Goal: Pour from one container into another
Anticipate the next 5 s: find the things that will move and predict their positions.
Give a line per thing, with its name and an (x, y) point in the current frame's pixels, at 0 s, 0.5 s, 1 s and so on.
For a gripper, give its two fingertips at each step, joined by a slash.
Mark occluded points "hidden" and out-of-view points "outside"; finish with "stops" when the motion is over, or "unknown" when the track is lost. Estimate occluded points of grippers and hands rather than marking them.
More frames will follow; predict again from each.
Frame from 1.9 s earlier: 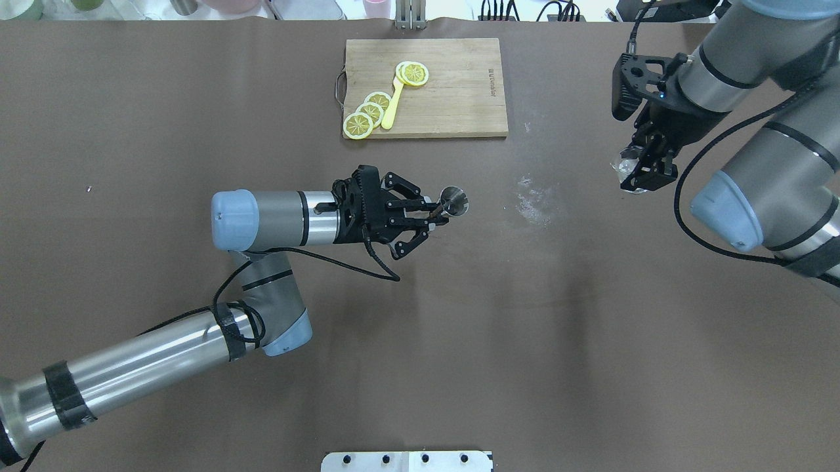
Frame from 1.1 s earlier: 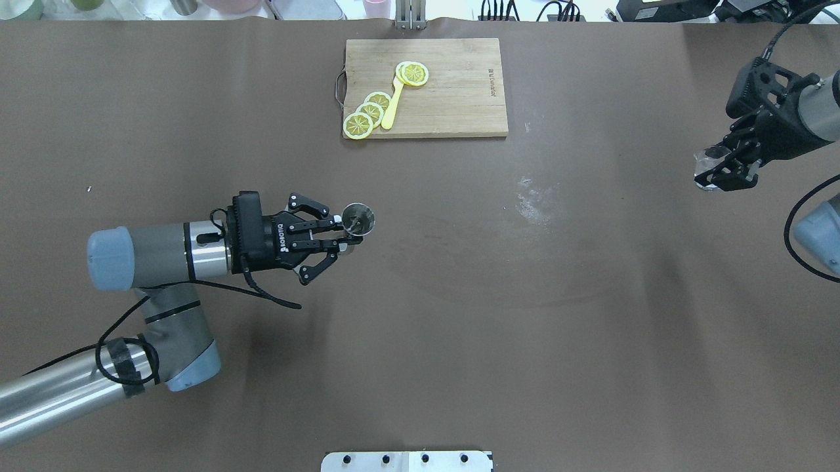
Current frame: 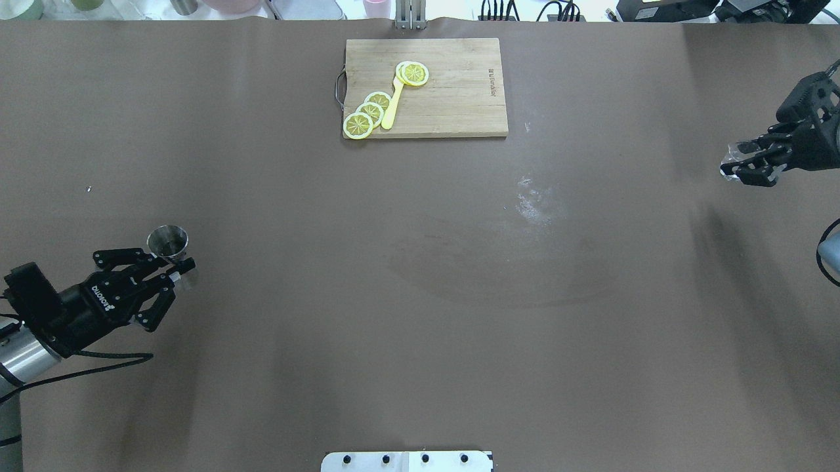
steel jigger: (176, 256) (116, 234) (98, 234) (96, 237) (95, 240) (96, 239) (97, 237) (100, 236) stops
small clear glass cup: (738, 161) (733, 166) (725, 169) (734, 178) (742, 188) (751, 198) (759, 208) (764, 213) stops
robot's left gripper: (183, 247)/(191, 257) (121, 228)/(132, 234) (103, 227)/(115, 231) (104, 232)/(116, 234) (98, 236)/(111, 237) (96, 233)/(109, 234) (96, 229)/(109, 230) (103, 230)/(115, 230) stops
robot's right gripper: (723, 169)/(738, 149) (720, 174)/(734, 155) (711, 175)/(724, 156) (713, 178)/(727, 160) (729, 193)/(742, 175) (740, 204)/(754, 186) (751, 214)/(764, 195) stops

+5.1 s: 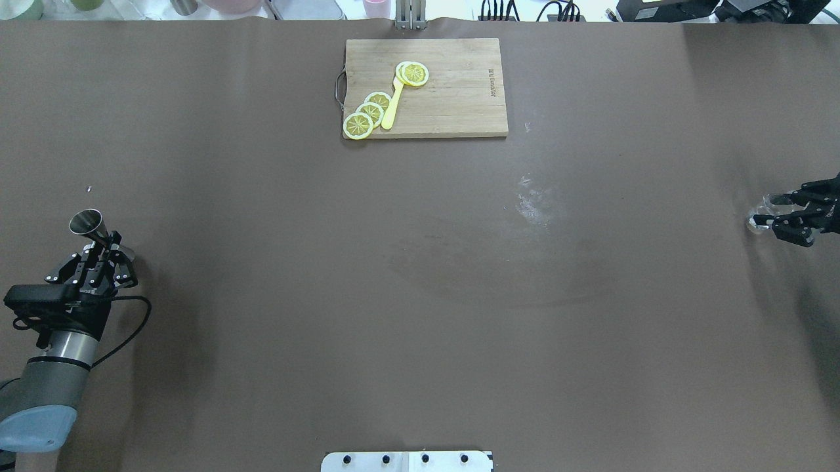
robot's left gripper: (107, 233)/(119, 233) (108, 235)/(120, 235) (106, 235)/(122, 235) (101, 236)/(131, 236) (90, 240)/(141, 240) (77, 237)/(130, 237) (46, 229)/(103, 231) (64, 203)/(118, 216) (104, 188)/(152, 207) (149, 168)/(193, 192) (188, 163)/(229, 187)
robot's right gripper: (754, 218)/(768, 199) (756, 225)/(780, 193) (754, 227)/(777, 194) (769, 230)/(791, 200) (797, 236)/(819, 207) (812, 242)/(839, 218) (825, 254)/outside outside outside outside outside

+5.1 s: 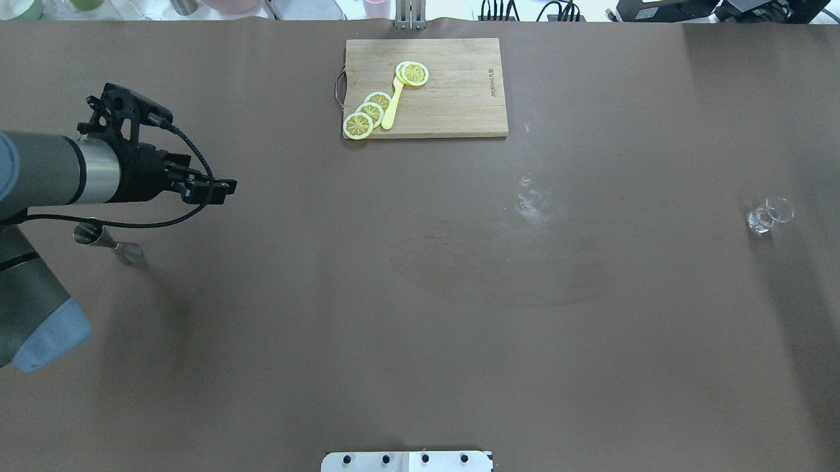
robot's left gripper: (193, 162)/(235, 186) (196, 140)/(240, 166) (145, 97)/(182, 135) (71, 83)/(101, 124) outside outside outside outside stops

